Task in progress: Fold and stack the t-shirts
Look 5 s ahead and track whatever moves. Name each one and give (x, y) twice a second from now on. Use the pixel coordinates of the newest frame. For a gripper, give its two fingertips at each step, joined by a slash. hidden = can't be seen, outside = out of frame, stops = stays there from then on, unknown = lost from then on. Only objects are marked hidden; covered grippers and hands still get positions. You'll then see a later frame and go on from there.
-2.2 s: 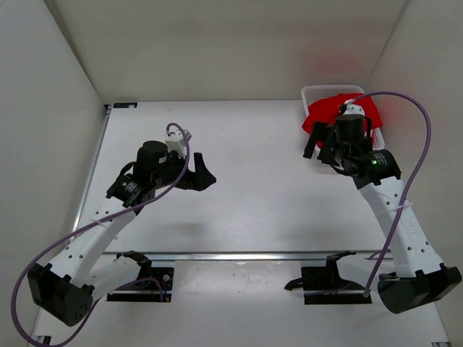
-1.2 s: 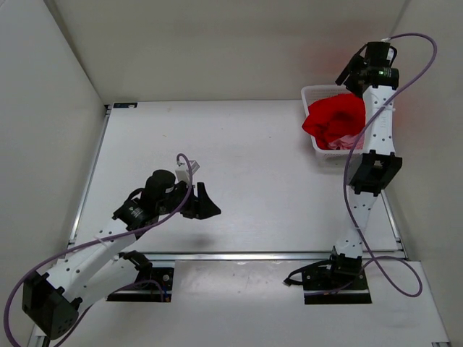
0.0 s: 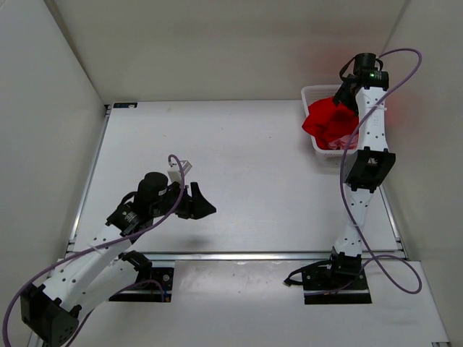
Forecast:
red t-shirt: (341, 119) (341, 120) (344, 109) (301, 133) (250, 178) (245, 217) (245, 221) stops
robot's left gripper: (205, 207)/(216, 209) (205, 208)/(216, 209) (206, 205)/(217, 207) (190, 191)/(205, 191) (157, 160)/(177, 158) (173, 213)/(192, 211) (176, 222)/(195, 219) (180, 227)/(197, 221) (182, 224)/(198, 219) (186, 219)/(197, 214) (191, 213)/(191, 213)
robot's right gripper: (339, 107)/(354, 115) (339, 113)/(341, 114) (353, 81)/(355, 82) (314, 54)/(317, 55) (283, 78)/(285, 78) (286, 161)/(298, 165) (268, 202)/(278, 202) (258, 198)/(268, 199) (259, 201)/(268, 203) (257, 199)/(263, 201) (264, 194)/(266, 194)

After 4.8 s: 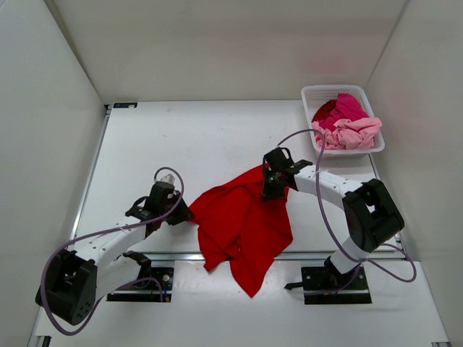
red t-shirt: (245, 221) (242, 210) (236, 164) (234, 162) (226, 183) (219, 192) (219, 183) (218, 174) (213, 172) stops
robot's left gripper: (190, 216)/(193, 215) (190, 180)/(190, 180) (158, 99)/(158, 99) (104, 86)/(104, 86) (157, 120)/(157, 120) (147, 139)/(147, 139) (153, 139)/(153, 139) (154, 109)/(154, 109) (133, 110)/(152, 98) (150, 168)/(153, 167) (145, 203)/(158, 197)
robot's right gripper: (262, 198)/(264, 198) (269, 161)/(271, 161) (327, 71)/(330, 71) (358, 78)/(360, 77) (337, 105)/(340, 105) (278, 114)/(280, 113) (285, 122)/(287, 122) (287, 100)/(288, 100) (289, 95)/(297, 96) (257, 178)/(260, 177) (244, 249)/(251, 247)

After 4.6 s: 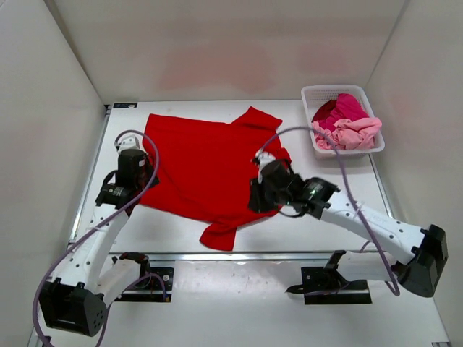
robot's left gripper: (148, 177)/(155, 174) (144, 207)/(157, 201) (144, 206)/(157, 198) (144, 207)/(156, 199) (142, 209)/(155, 199) (140, 209)/(155, 198) (134, 208)/(143, 196) (126, 209)/(134, 197) (127, 198)/(129, 194) (128, 195)/(128, 195) (121, 204)/(125, 197)
robot's right gripper: (250, 205)/(255, 204) (245, 253)/(252, 252) (234, 249)/(242, 249) (229, 244)/(236, 245) (225, 249)/(231, 250) (230, 246)/(231, 247) (250, 244)/(251, 245) (269, 237)/(270, 238) (266, 237)/(267, 238) (271, 232)/(272, 233) (273, 231)/(274, 232)

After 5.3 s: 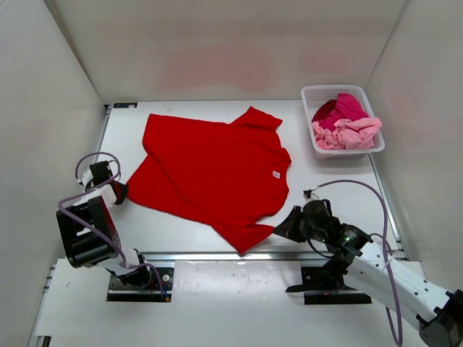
red t-shirt: (214, 173) (216, 171) (218, 172) (218, 175) (219, 171) (220, 165) (220, 160) stops
robot's left gripper: (124, 195)/(124, 194) (130, 191)/(130, 191) (147, 189)/(147, 189) (139, 207)/(139, 207) (139, 190)/(139, 190) (141, 174)/(141, 174) (144, 165)/(144, 165) (139, 167)/(143, 162) (139, 170)/(139, 169) (137, 200)/(149, 186) (139, 195)/(144, 188)
robot's right gripper: (274, 231)/(275, 231) (280, 226)/(282, 227) (288, 230)/(289, 231) (292, 231)/(294, 232) (297, 198)/(299, 198) (298, 165)/(299, 166) (291, 145)/(293, 146) (285, 140)/(288, 141) (292, 156)/(294, 157) (290, 200)/(300, 203) (286, 201)/(297, 205)

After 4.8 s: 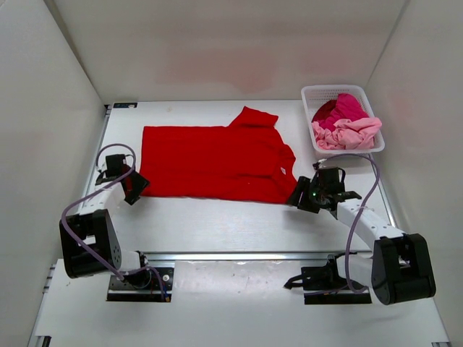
red t-shirt: (220, 160) (220, 160) (220, 161) (221, 168) (223, 184) stops
robot's left gripper: (138, 196)/(147, 186) (140, 197)/(142, 194) (141, 193)/(141, 193) (141, 201)/(141, 201) (140, 220)/(140, 220) (122, 197)/(143, 185) (173, 201)/(173, 201) (183, 200)/(183, 200) stops
robot's right gripper: (287, 202)/(298, 206) (290, 201)/(296, 204) (292, 200)/(293, 200) (296, 215)/(297, 216) (297, 236)/(299, 237) (302, 225)/(313, 234) (280, 207)/(283, 208) (277, 200)/(282, 203) (275, 202)/(279, 204) (272, 190)/(274, 191) (267, 176)/(268, 177)

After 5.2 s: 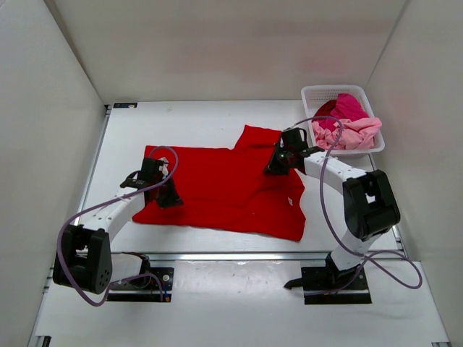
robot's left gripper: (182, 202)/(182, 202) (181, 199)/(181, 199) (180, 178)/(180, 178) (170, 147)/(175, 142) (155, 139)/(163, 131) (151, 133)/(159, 125) (144, 137)/(153, 128) (141, 152)/(151, 144) (144, 152)/(152, 146) (148, 145)/(148, 145) (148, 150)/(148, 150)
robot's right gripper: (264, 171)/(265, 171) (258, 169)/(259, 169) (254, 160)/(257, 161) (261, 122)/(266, 123) (276, 124)/(283, 126) (277, 128)/(284, 129) (276, 130)/(282, 131) (275, 130)/(279, 132) (277, 131)/(280, 132) (274, 133)/(276, 134) (278, 122)/(280, 123)

